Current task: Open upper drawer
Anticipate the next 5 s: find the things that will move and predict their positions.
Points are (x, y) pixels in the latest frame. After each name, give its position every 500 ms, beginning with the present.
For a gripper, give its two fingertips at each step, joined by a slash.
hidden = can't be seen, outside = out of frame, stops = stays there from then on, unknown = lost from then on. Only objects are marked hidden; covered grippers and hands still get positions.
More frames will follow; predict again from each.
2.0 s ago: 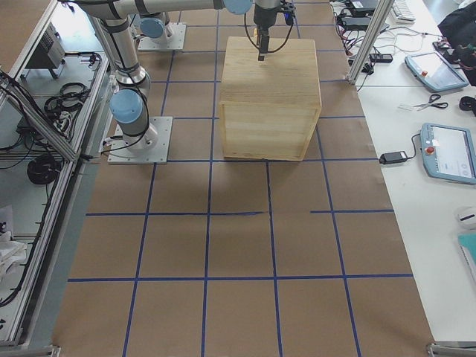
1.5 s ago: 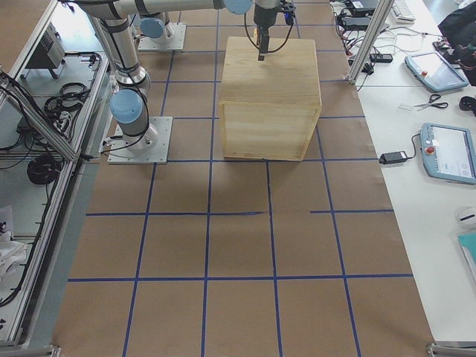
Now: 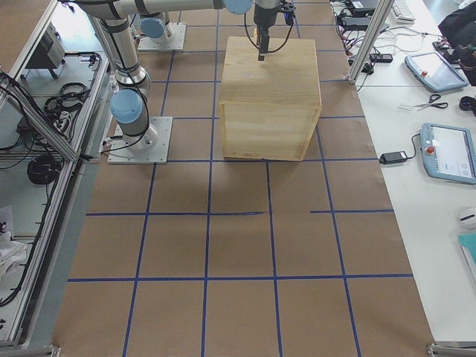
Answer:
right gripper: outside outside outside (271, 21)/(271, 17) (271, 30)/(271, 27) (271, 36)/(271, 33) (272, 42)/(272, 38) (272, 46)/(272, 43) stops

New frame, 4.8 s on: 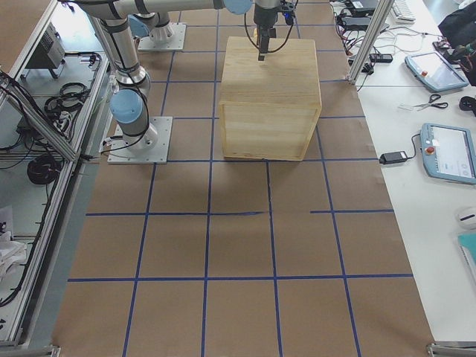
wooden upper drawer: hidden hidden hidden hidden hidden hidden (271, 49) (271, 47) (271, 44) (271, 42) (271, 40)
right gripper: (271, 48)/(271, 45) (271, 49)/(271, 45) (272, 48)/(272, 45) (274, 47)/(274, 43) (275, 44)/(275, 40) (277, 41)/(277, 38) (278, 39)/(278, 35) (279, 36)/(279, 32) (279, 34)/(279, 30) (279, 32)/(279, 28) (279, 30)/(279, 26)

